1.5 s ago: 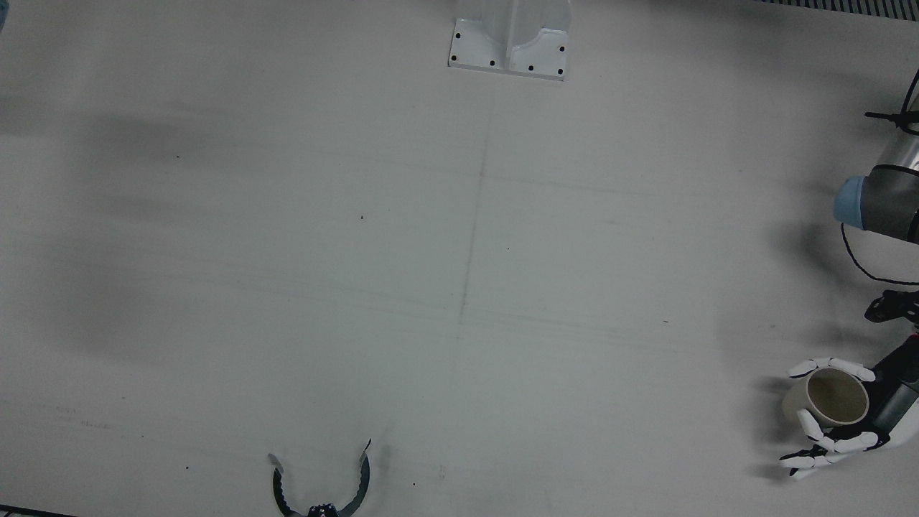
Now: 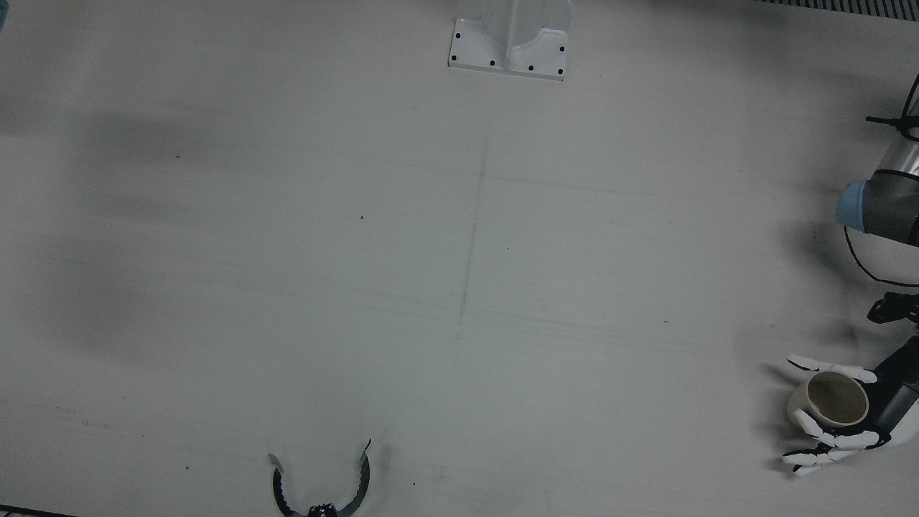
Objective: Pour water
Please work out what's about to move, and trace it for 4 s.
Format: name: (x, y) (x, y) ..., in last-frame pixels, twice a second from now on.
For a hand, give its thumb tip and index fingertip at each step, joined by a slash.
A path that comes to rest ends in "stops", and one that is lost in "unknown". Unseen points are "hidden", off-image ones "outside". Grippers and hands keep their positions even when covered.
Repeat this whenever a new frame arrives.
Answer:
right robot hand: (788, 359)/(795, 411) (824, 349)/(820, 434) (859, 339)/(845, 457) (895, 330)/(870, 480) outside outside outside outside outside

